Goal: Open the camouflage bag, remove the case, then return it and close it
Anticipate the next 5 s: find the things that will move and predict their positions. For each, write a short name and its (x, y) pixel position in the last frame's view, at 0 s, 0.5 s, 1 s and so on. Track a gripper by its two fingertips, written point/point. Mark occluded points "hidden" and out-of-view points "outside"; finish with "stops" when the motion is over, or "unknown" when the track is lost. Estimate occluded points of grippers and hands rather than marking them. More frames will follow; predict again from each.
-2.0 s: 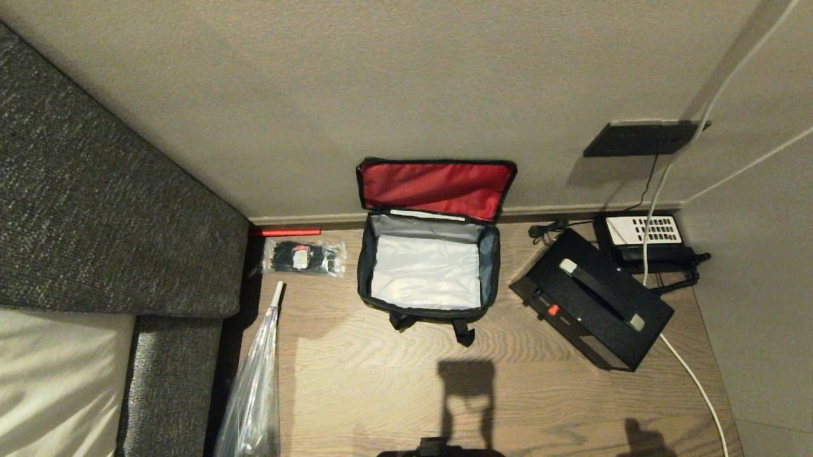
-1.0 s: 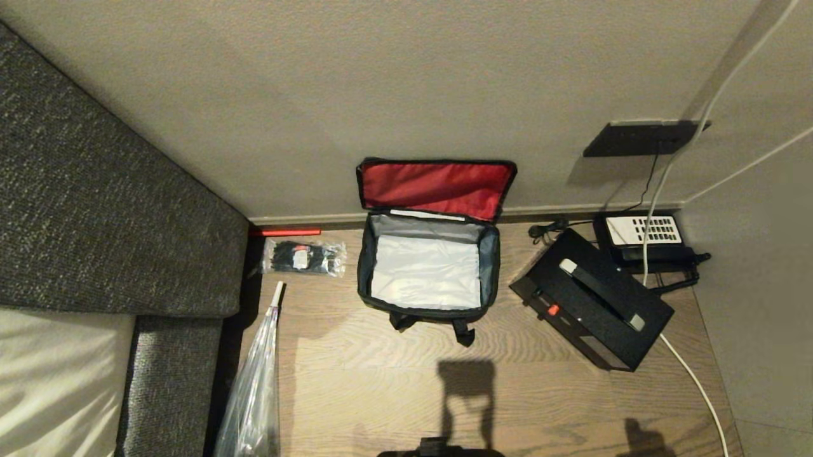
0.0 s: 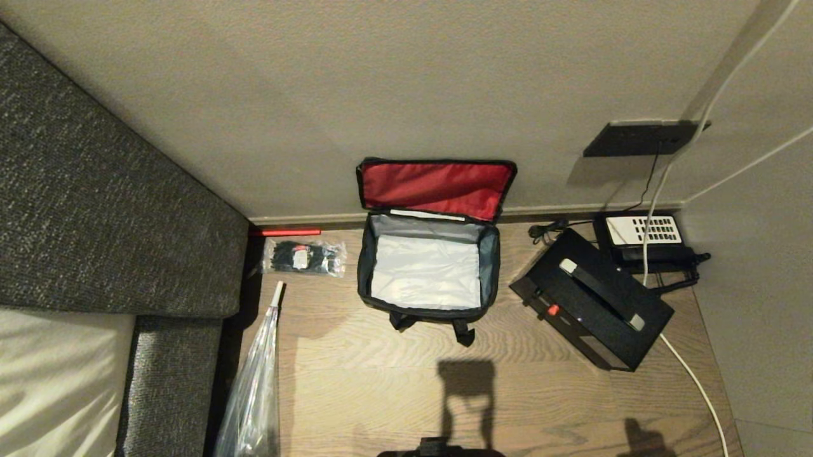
robot's right gripper: outside outside outside outside outside outside outside outside (715, 279)/(717, 279) (623, 254)/(624, 254) (592, 287)/(620, 272)

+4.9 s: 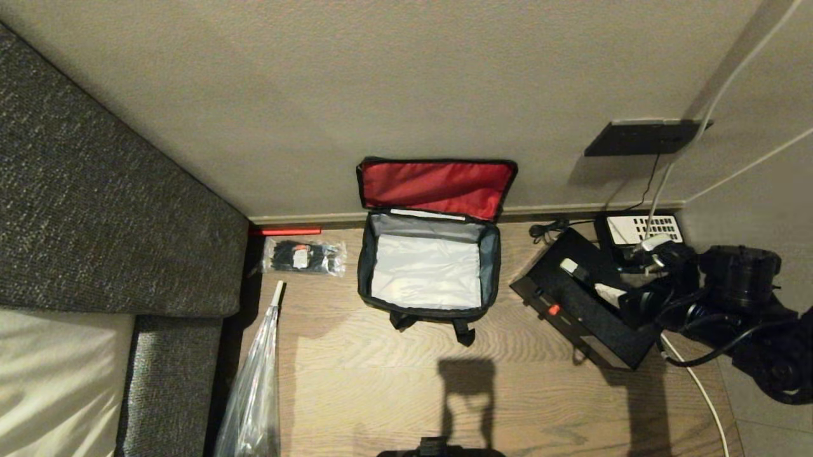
robot's right gripper: (595, 275)/(618, 265) (591, 290)/(628, 266) (609, 287)/(646, 252) (603, 296)/(643, 263) (593, 289)/(637, 262) (584, 289)/(627, 263) (580, 282)/(622, 256) (580, 274)/(623, 250) (583, 284)/(623, 260) (587, 290)/(624, 265) (600, 293)/(636, 264)

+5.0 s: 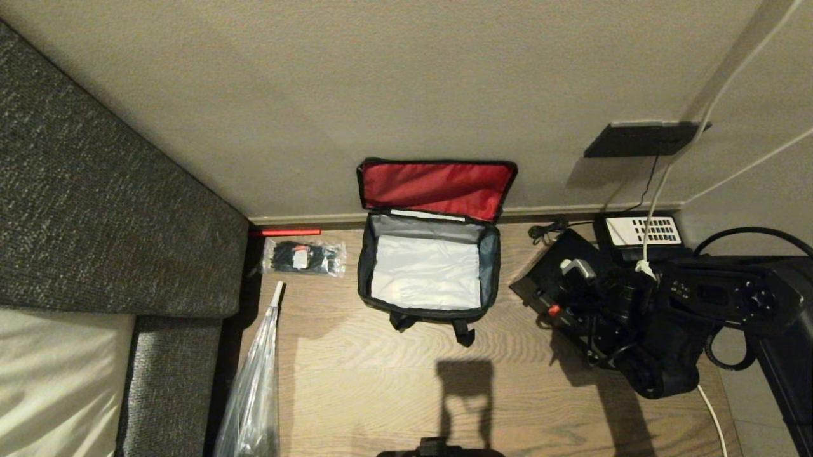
black case with handle: (592, 300) (592, 300) (592, 300) (591, 298) (591, 296) (592, 295) (595, 290) (601, 280) (609, 262) (597, 255) (581, 252)
robot's right gripper: (600, 293)/(636, 264) (599, 284)/(635, 257) (599, 289)/(634, 261) (597, 289)/(631, 263) (605, 287)/(617, 278) (611, 283)/(614, 281) (627, 260)/(630, 257) (647, 246)/(650, 243) (664, 224)/(668, 220) (657, 207)/(661, 203) (631, 203)/(635, 199)

